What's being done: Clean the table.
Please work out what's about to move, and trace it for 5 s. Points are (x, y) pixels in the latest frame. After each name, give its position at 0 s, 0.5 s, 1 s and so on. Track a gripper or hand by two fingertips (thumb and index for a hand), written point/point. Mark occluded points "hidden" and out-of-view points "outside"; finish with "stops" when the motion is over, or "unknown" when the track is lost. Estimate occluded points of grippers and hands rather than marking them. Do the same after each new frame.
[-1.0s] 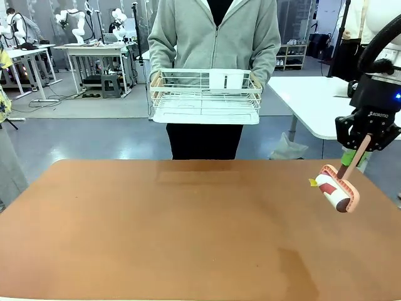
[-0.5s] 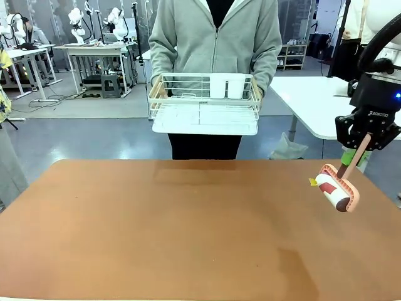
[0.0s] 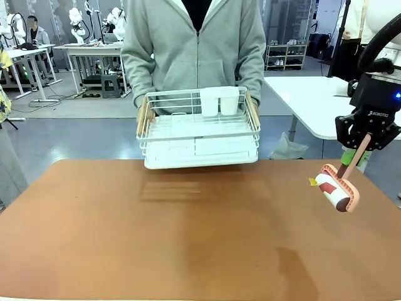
white wire dish rack: (199, 129) (193, 148) (192, 164) (192, 172) stops
pink lint roller: (340, 182) (340, 182) (340, 182) (340, 182) (340, 182) (340, 182) (340, 182) (340, 182) (342, 176) (341, 170) (335, 169)
hand on the left: (147, 105)/(149, 122) (137, 121)/(139, 138) (132, 134)/(131, 154) (135, 141)/(130, 161) (142, 140)/(140, 154) (164, 145)/(162, 154) (165, 145)/(163, 154) (149, 144)/(147, 154) (152, 142)/(149, 151) (158, 142)/(154, 150) (165, 142)/(161, 149)
hand on the right: (250, 102)/(254, 119) (249, 119)/(252, 137) (253, 131)/(258, 152) (253, 139)/(259, 159) (248, 139)/(251, 154) (258, 150)/(261, 160) (249, 145)/(250, 156) (227, 139)/(228, 151) (226, 138)/(228, 150) (228, 138)/(230, 150) (231, 138)/(233, 150)
robot's right gripper: (355, 164)/(346, 163) (355, 164)/(346, 163) (355, 164)/(346, 163) (355, 164)/(346, 163) (355, 164)/(346, 163) (355, 164)/(346, 163) (355, 164)/(346, 163) (355, 164)/(347, 163) (359, 158)/(350, 155) (349, 160)/(344, 156) (343, 160)/(340, 155)

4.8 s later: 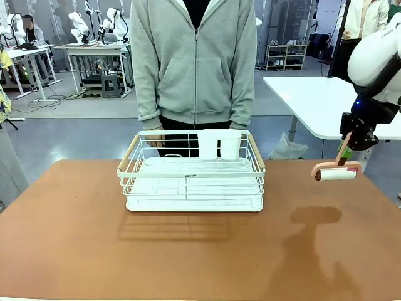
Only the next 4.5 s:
pink lint roller: (338, 166) (331, 174) (326, 178) (322, 182) (322, 184) (321, 186) (324, 193) (326, 197) stops
robot's right gripper: (345, 156)/(342, 152) (338, 167)/(336, 162) (332, 173)/(331, 167) (330, 178)/(328, 170) (332, 180)/(328, 165) (344, 186)/(335, 162) (347, 179)/(338, 154) stops

